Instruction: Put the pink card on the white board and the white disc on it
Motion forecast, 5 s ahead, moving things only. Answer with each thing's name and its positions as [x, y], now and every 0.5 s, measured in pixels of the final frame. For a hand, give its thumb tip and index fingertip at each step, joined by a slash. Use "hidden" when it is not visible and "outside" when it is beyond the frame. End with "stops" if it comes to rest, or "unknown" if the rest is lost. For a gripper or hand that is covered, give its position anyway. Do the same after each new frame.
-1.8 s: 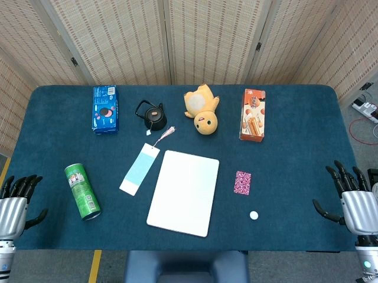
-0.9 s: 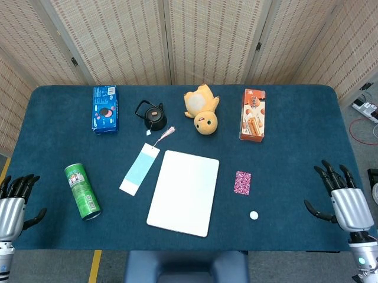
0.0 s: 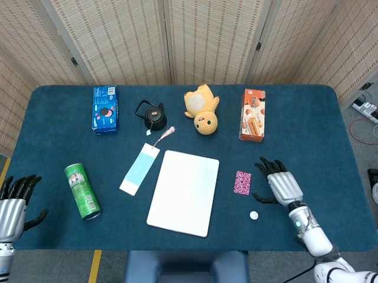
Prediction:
pink patterned card: [242, 183] [242, 183] [242, 183] [242, 183] [242, 183] [242, 183] [242, 183] [242, 183] [242, 183] [238, 181] [209, 179]
right robot hand: [253, 194]/[255, 164] [240, 196]/[239, 167] [250, 195]/[243, 165] [247, 199]/[244, 168] [244, 196]/[240, 169] [243, 196]/[240, 169] [242, 196]/[239, 169] [242, 196]/[239, 170] [242, 196]/[239, 170] [239, 195]/[234, 168] [212, 191]/[204, 166]

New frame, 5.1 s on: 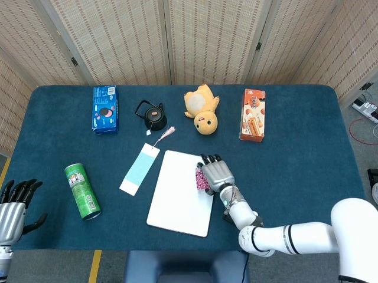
pink patterned card: [203, 179] [194, 180] stops
small white disc: [254, 215] [254, 215] [254, 215] [254, 215] [254, 215] [254, 215] [254, 215] [254, 215] [224, 198] [202, 185] [196, 182]
left robot hand: [46, 214]/[42, 183] [44, 215]/[40, 183] [51, 214]/[47, 181] [54, 214]/[51, 182] [55, 215]/[53, 183] [56, 215]/[54, 183] [56, 215]/[54, 183] [56, 215]/[54, 183] [54, 215]/[51, 183] [50, 216]/[46, 184] [46, 217]/[41, 185]
right robot hand: [206, 190]/[198, 166] [204, 191]/[193, 161] [226, 200]/[212, 176] [254, 212]/[240, 195] [260, 218]/[248, 206] [259, 219]/[246, 206] [258, 219]/[247, 207] [258, 219]/[246, 206] [228, 202]/[216, 189] [206, 190]/[193, 175] [200, 185]/[185, 167]

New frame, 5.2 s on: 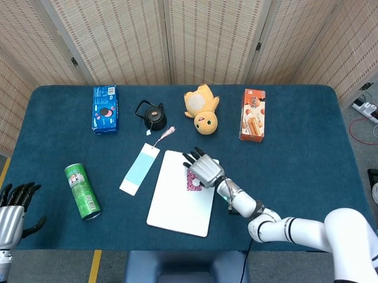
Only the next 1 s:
left robot hand: [45, 217]/[41, 186] [53, 211]/[49, 179] [58, 208]/[55, 176]
right robot hand: [201, 184]/[184, 164] [245, 171]/[230, 142] [292, 190]/[288, 156]

